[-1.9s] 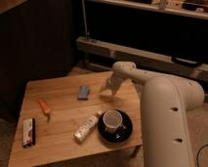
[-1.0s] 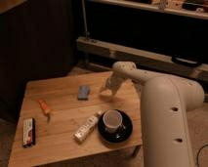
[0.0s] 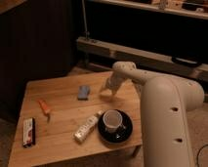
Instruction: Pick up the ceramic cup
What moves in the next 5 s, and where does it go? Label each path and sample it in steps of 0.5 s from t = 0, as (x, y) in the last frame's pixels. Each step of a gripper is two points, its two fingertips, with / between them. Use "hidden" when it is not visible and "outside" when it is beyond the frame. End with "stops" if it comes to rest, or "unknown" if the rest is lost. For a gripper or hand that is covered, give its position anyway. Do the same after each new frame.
robot's right gripper: (99, 90)/(112, 95) (100, 90)/(113, 95) (102, 88)/(116, 93) (102, 88)/(116, 93) (103, 91)/(117, 95) (108, 97)/(123, 100) (107, 97)/(122, 100) (109, 102)/(124, 105) (109, 105)/(124, 109) (108, 108)/(123, 112) (110, 112)/(125, 116)

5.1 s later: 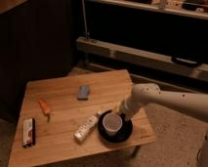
robot's right gripper: (111, 113)/(126, 117) (111, 114)/(126, 118) (112, 112)/(127, 116) (113, 112)/(128, 116) (112, 114)/(127, 118) (112, 114)/(128, 118) (114, 114)/(130, 118) (112, 114)/(128, 118) (109, 113)/(125, 117) (108, 113)/(123, 117) (107, 113)/(122, 117)

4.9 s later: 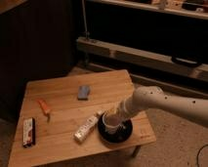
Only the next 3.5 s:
white cup: (112, 122) (112, 122) (111, 121) (105, 120) (106, 118) (110, 111) (114, 104) (116, 100)
black bowl: (115, 127) (115, 127) (114, 127) (111, 127) stops
robot's right gripper: (107, 113)/(122, 117) (106, 114)/(122, 118) (107, 118)/(117, 120) (109, 120)/(111, 121) (111, 119)/(112, 119) (119, 108)/(121, 109) (124, 102)/(125, 102) (124, 102)/(125, 102)

